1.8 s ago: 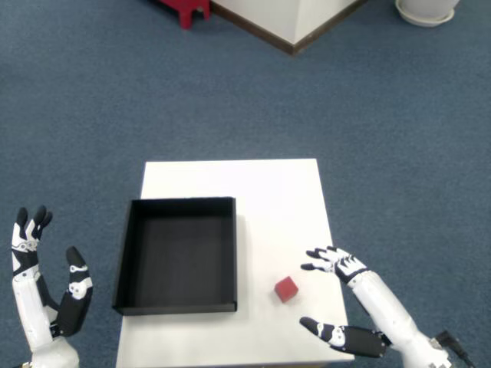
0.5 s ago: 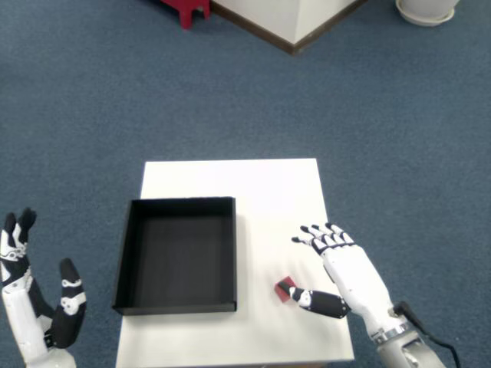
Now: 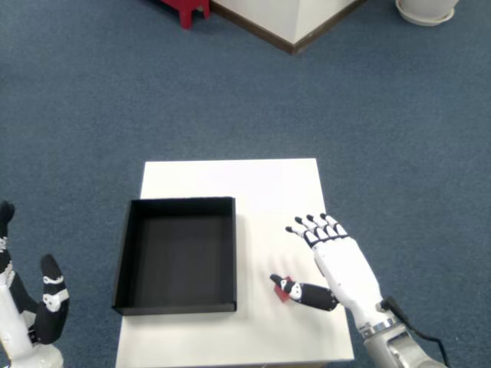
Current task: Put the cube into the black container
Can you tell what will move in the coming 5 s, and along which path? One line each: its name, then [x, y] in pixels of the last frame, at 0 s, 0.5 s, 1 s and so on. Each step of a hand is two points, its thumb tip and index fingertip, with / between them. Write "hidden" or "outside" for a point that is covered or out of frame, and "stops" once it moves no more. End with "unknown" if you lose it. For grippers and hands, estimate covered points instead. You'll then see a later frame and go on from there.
hand on the left: [47, 257]/[0, 210] [45, 257]/[0, 210] [46, 259]/[0, 211] [53, 260]/[0, 209] [57, 252]/[2, 199] [60, 251]/[6, 197] [61, 250]/[8, 195] [58, 250]/[6, 193] [59, 255]/[10, 197] [61, 261]/[14, 201] [62, 263]/[20, 205]
hand on the right: [272, 277]/[287, 228] [271, 290]/[286, 244] [276, 298]/[291, 254] [283, 301]/[298, 261] [285, 306]/[301, 269] [284, 305]/[297, 273] [282, 303]/[294, 277] [278, 303]/[292, 279] [278, 303]/[290, 280] stops

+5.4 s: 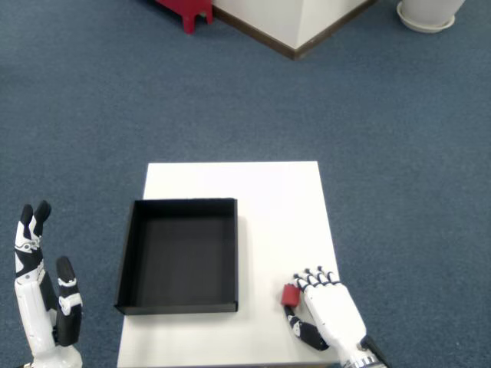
red cube: [291, 296] [294, 294] [260, 261] [233, 246] [208, 239] [190, 233] [188, 230] [189, 223] [194, 225] [191, 234] [172, 243]
hand on the left: [63, 259]/[28, 206] [58, 261]/[25, 211] [48, 256]/[12, 204] [54, 253]/[17, 201] [64, 257]/[28, 207] [73, 268]/[41, 220] [90, 281]/[61, 234] [97, 283]/[69, 236] [108, 283]/[82, 235] [111, 281]/[85, 231] [96, 276]/[68, 227]
hand on the right: [286, 307]/[293, 284] [290, 305]/[292, 282] [262, 275]/[254, 253] [239, 262]/[227, 241] [216, 255]/[200, 235] [198, 247]/[180, 227] [196, 241]/[179, 222] [197, 234]/[182, 214] [199, 237]/[187, 215] [200, 238]/[193, 213] [199, 229]/[199, 199]

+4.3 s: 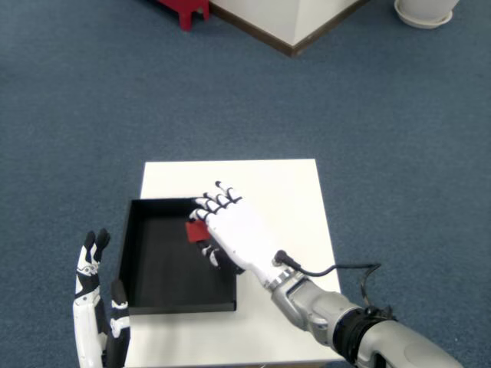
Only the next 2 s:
red cube: [198, 231] [180, 240] [161, 249] [143, 258] [143, 258]
hand on the left: [117, 282]/[91, 233] [102, 278]/[75, 228] [87, 274]/[59, 224] [72, 270]/[42, 219] [47, 276]/[14, 226]
hand on the right: [200, 242]/[191, 219] [199, 233]/[197, 205] [199, 223]/[203, 190] [198, 213]/[209, 176] [303, 212]/[299, 180]

